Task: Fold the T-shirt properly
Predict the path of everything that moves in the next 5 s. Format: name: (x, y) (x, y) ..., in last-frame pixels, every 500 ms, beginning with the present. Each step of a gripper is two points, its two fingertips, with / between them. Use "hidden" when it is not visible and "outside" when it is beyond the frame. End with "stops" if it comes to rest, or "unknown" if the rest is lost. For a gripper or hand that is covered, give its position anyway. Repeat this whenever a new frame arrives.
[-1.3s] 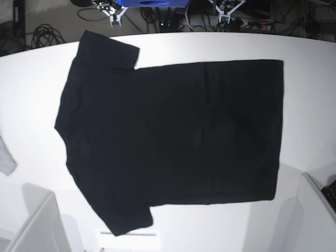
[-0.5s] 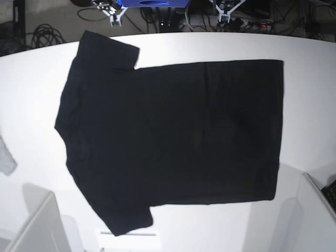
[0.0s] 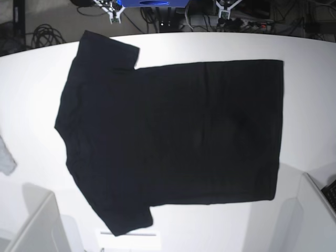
black T-shirt: (166, 133) (166, 133) (166, 133) (166, 133) (166, 133) (166, 133) (166, 133) (166, 133) (166, 133) (166, 132) (166, 124)
robot's left gripper: (220, 2)/(220, 2) outside (249, 12)/(249, 12) (248, 33)/(248, 33) (249, 49)/(249, 49) (281, 55)/(271, 57) (284, 50)/(269, 53) (288, 54)/(275, 59) (281, 66)/(269, 72) (276, 67)/(276, 68) (283, 56)/(282, 57)
robot's right gripper: (120, 4)/(120, 4) outside (80, 7)/(80, 7) (59, 45)/(59, 45) (74, 76)/(60, 68) (74, 71)/(62, 61) (83, 65)/(72, 59) (87, 61)/(86, 60) (87, 60)/(86, 60) (87, 59)/(86, 59) (82, 51)/(81, 51)

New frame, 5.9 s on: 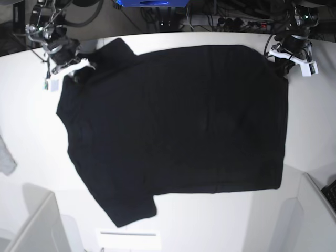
black T-shirt: (171, 124) (173, 132) (173, 139) (173, 144) stops
robot's left gripper: (278, 76)/(278, 77) (282, 94)/(281, 94) (289, 105)/(288, 105) (287, 107)/(286, 107) (292, 109)/(291, 109) (293, 115)/(292, 115) (306, 120)/(293, 128) (316, 89)/(305, 96) (305, 84)/(295, 92) (294, 93)/(285, 101) (289, 95)/(289, 95)
robot's right gripper: (82, 86)/(81, 86) (84, 112)/(84, 112) (87, 124)/(87, 124) (90, 137)/(89, 137) (89, 140)/(89, 140) (90, 143)/(89, 143) (65, 142)/(59, 135) (62, 107)/(55, 91) (71, 103)/(68, 87) (69, 112)/(65, 97) (68, 104)/(68, 102)

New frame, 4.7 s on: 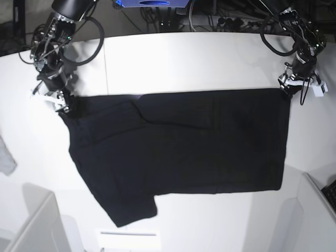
black T-shirt: (173, 146) (175, 143) (174, 130) (173, 117) (173, 104) (172, 102) stops
robot's left gripper: (294, 94)/(285, 102) (290, 94)/(290, 94) (294, 78)/(294, 78) (294, 64)/(294, 65) (294, 53)/(293, 53) (294, 52)/(293, 52) (325, 62)/(311, 69) (330, 103)/(314, 109) (317, 138)/(305, 140) (302, 154)/(295, 155) (304, 158)/(291, 160)
robot's right gripper: (68, 113)/(64, 99) (68, 103)/(67, 102) (64, 86)/(64, 85) (62, 70)/(62, 69) (61, 55)/(61, 54) (60, 52)/(59, 51) (52, 71)/(46, 61) (37, 106)/(30, 96) (46, 136)/(39, 126) (64, 167)/(54, 158) (87, 184)/(72, 174)

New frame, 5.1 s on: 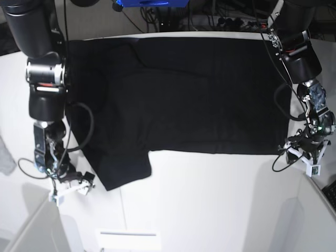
robot's left gripper: (301, 162)/(288, 164) (296, 163)/(283, 164) (297, 163)/(284, 164) (297, 160)/(284, 161) (296, 161)/(283, 162) (293, 161)/(275, 165) (285, 155)/(268, 159) (278, 154)/(277, 154) (280, 159)/(279, 159) (279, 161)/(278, 161) (291, 157)/(290, 157)
robot's right gripper: (88, 191)/(72, 182) (98, 181)/(82, 173) (102, 175)/(86, 169) (111, 173)/(95, 169) (102, 168)/(102, 168) (102, 168)/(102, 168) (102, 168)/(102, 168) (102, 168)/(102, 168) (102, 169)/(102, 169) (94, 169)/(93, 169) (90, 170)/(90, 170)

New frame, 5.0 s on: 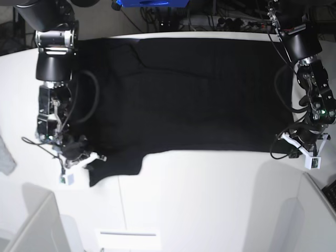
black T-shirt: (171, 98) (171, 92) (171, 85) (172, 80) (173, 77) (174, 74) (174, 73) (174, 72) (175, 71) (175, 71) (176, 78)
robot's left gripper: (291, 157)/(290, 157) (285, 144)/(284, 143) (291, 129)/(290, 129) (289, 114)/(288, 113) (294, 112)/(293, 112) (294, 103)/(293, 102) (292, 87)/(291, 86) (296, 80)/(295, 80) (309, 80)/(293, 78) (298, 81)/(298, 81) (277, 82)/(276, 82)
robot's right gripper: (90, 170)/(90, 170) (89, 160)/(88, 160) (78, 148)/(78, 148) (72, 133)/(72, 133) (72, 117)/(71, 116) (64, 101)/(64, 101) (66, 80)/(65, 80) (68, 77)/(68, 76) (66, 80)/(59, 75) (79, 83)/(79, 82) (80, 93)/(79, 93)

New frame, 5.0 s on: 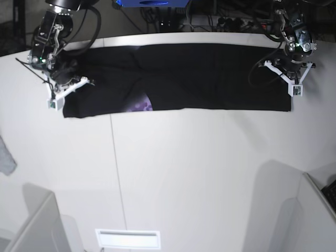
black T-shirt: (176, 78) (175, 94) (175, 97) (175, 97) (175, 97) (175, 98) (183, 98) (187, 97) (178, 97) (174, 97) (169, 98)
robot's left gripper: (277, 82)/(276, 82) (282, 106)/(281, 106) (303, 100)/(302, 100) (302, 85)/(278, 87) (291, 93)/(269, 95) (280, 91)/(277, 92) (291, 95)/(289, 95) (288, 100)/(286, 99) (258, 101)/(256, 100) (237, 99)/(235, 98) (214, 96)/(212, 95)
robot's right gripper: (80, 93)/(79, 93) (76, 112)/(76, 112) (72, 116)/(71, 116) (77, 113)/(77, 113) (78, 109)/(78, 109) (84, 109)/(83, 109) (90, 104)/(89, 104) stops

